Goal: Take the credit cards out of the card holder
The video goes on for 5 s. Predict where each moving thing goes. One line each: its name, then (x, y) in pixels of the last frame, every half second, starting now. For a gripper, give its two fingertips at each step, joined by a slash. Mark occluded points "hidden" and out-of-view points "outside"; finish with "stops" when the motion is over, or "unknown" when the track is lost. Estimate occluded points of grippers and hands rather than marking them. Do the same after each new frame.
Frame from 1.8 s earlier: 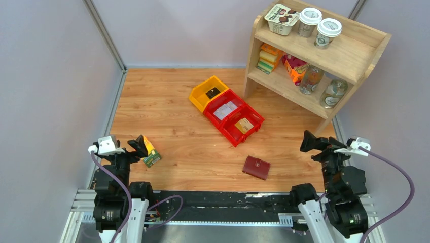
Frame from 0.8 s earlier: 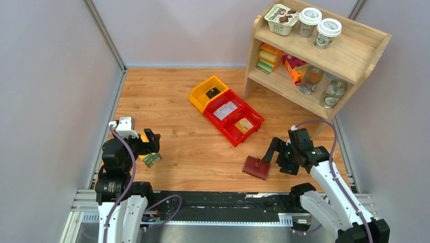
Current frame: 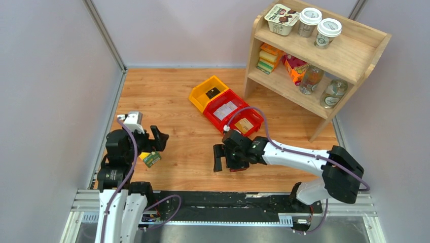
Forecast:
dark red card holder: (238, 160) (237, 159) (230, 161) (225, 162) (225, 162) (225, 162) (226, 162) (226, 161) (225, 161) stops
robot's left gripper: (150, 134)/(168, 135) (180, 140)/(195, 140) (191, 154)/(205, 153) (196, 156)/(208, 154) (204, 159)/(215, 157) (208, 160)/(219, 158) (215, 158)/(224, 157) (220, 158)/(220, 158) (219, 157)/(219, 157) (218, 157)/(218, 157) (204, 157)/(216, 157)
robot's right gripper: (216, 170)/(234, 168) (238, 159)/(253, 157) (228, 166)/(236, 164) (229, 158)/(234, 157) (224, 160)/(233, 158) (225, 160)/(233, 159) (228, 160)/(232, 159) (229, 160)/(231, 159) (234, 161)/(243, 161) (237, 160)/(240, 161) (237, 162)/(237, 162)

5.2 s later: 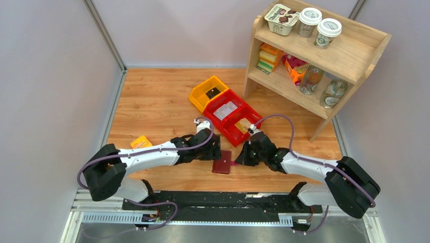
dark red card holder: (222, 162) (222, 161) (222, 162) (224, 166) (227, 170) (234, 165) (234, 166) stops
robot's left gripper: (206, 154)/(221, 154) (216, 153)/(231, 155) (215, 152)/(230, 155) (209, 153)/(222, 154) (197, 161)/(211, 161) (208, 164)/(221, 164) (216, 162)/(225, 162) (222, 161)/(231, 161) (229, 163)/(237, 163) (233, 161)/(243, 162) (239, 159)/(250, 160)
robot's right gripper: (236, 161)/(236, 161) (235, 160)/(235, 160) (236, 158)/(236, 158) (237, 157)/(237, 157) (241, 154)/(241, 154) (254, 160)/(254, 160) (252, 162)/(252, 162) (246, 164)/(246, 164) (243, 161)/(249, 163) (244, 154)/(250, 154) (249, 149)/(255, 149)

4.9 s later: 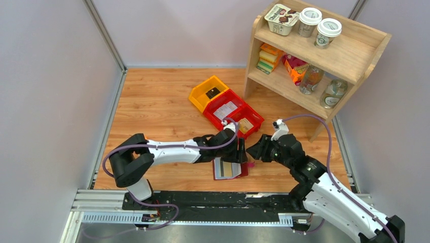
robot's left gripper: (237, 158)/(247, 159) (243, 161)/(254, 162) (231, 140)/(243, 141) (202, 154)/(213, 154) (195, 159)/(206, 158) (204, 163)/(214, 162) (215, 162)/(223, 161) (216, 165)/(222, 165) stops
robot's right gripper: (247, 150)/(253, 150) (251, 148)/(256, 148) (241, 152)/(246, 151) (229, 159)/(233, 158) (217, 163)/(222, 162) (236, 160)/(242, 160) (233, 163)/(238, 164) (231, 161)/(235, 162) (231, 163)/(233, 164) (232, 162)/(233, 162) (235, 159)/(235, 159)

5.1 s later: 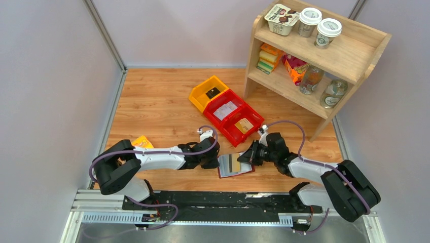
dark red card holder: (236, 164) (236, 166) (231, 165) (227, 164) stops
gold credit card: (235, 163) (232, 165) (238, 163) (243, 161) (245, 143) (240, 128) hidden hidden hidden (244, 126) (244, 126)
robot's left gripper: (218, 164)/(218, 164) (218, 164)/(218, 164) (217, 164)/(217, 164) (213, 162)/(213, 162) (195, 155)/(204, 154) (162, 144)/(178, 141) (136, 132)/(157, 132) (133, 133)/(153, 132) (138, 132)/(157, 132) (152, 135)/(170, 136) (171, 150)/(187, 150)
robot's right gripper: (238, 159)/(238, 159) (236, 163)/(237, 164) (235, 162)/(235, 162) (244, 159)/(244, 159) (251, 139)/(251, 139) (242, 123)/(242, 123) (237, 122)/(237, 122) (240, 121)/(240, 121) (234, 130)/(238, 126) (219, 140)/(233, 133) (214, 163)/(229, 156)

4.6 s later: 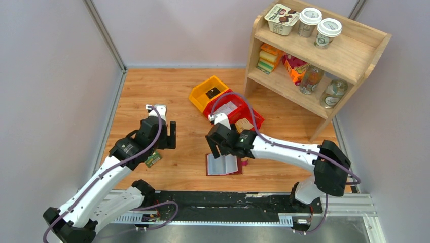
dark red card holder: (224, 164) (224, 164) (224, 164) (226, 163) (228, 163) (228, 163) (228, 163) (229, 164) (230, 164) (233, 165) (237, 165)
robot's left gripper: (156, 137)/(174, 138) (175, 152)/(191, 151) (183, 155)/(199, 153) (188, 158)/(203, 157) (202, 156)/(212, 156) (216, 152)/(222, 152) (219, 151)/(227, 152) (221, 151)/(229, 151) (223, 153)/(230, 152) (227, 154)/(234, 153) (235, 154)/(241, 153)
robot's right gripper: (217, 150)/(231, 143) (212, 164)/(228, 157) (212, 166)/(228, 160) (218, 162)/(228, 160) (223, 160)/(230, 160) (224, 160)/(230, 160) (225, 160)/(230, 161) (224, 160)/(230, 161) (224, 161)/(231, 162) (226, 161)/(235, 162) (230, 160)/(243, 161)

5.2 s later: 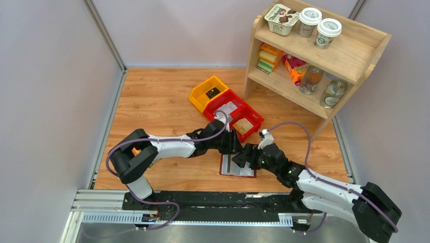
dark red card holder: (239, 165) (239, 165) (239, 165) (239, 165) (234, 165) (229, 166) (226, 166) (225, 166) (228, 166) (230, 166) (233, 166)
gold credit card: (233, 164) (233, 164) (233, 164) (233, 164) (229, 165) (223, 166) (220, 166) (219, 166) (222, 165) (224, 165) (226, 166)
robot's left gripper: (239, 153)/(245, 152) (249, 158)/(255, 157) (250, 160)/(257, 161) (230, 139)/(238, 139) (219, 155)/(226, 155) (218, 161)/(224, 161) (205, 163)/(211, 162) (209, 165)/(212, 165) (215, 163)/(215, 163) (217, 163)/(217, 163) (220, 164)/(220, 164)
robot's right gripper: (233, 158)/(246, 158) (249, 148)/(261, 148) (251, 151)/(263, 151) (247, 153)/(255, 153) (238, 157)/(242, 158) (228, 162)/(231, 162) (220, 160)/(223, 161) (220, 163)/(223, 163) (224, 164)/(226, 164) (227, 163)/(228, 164) (231, 161)/(233, 161)

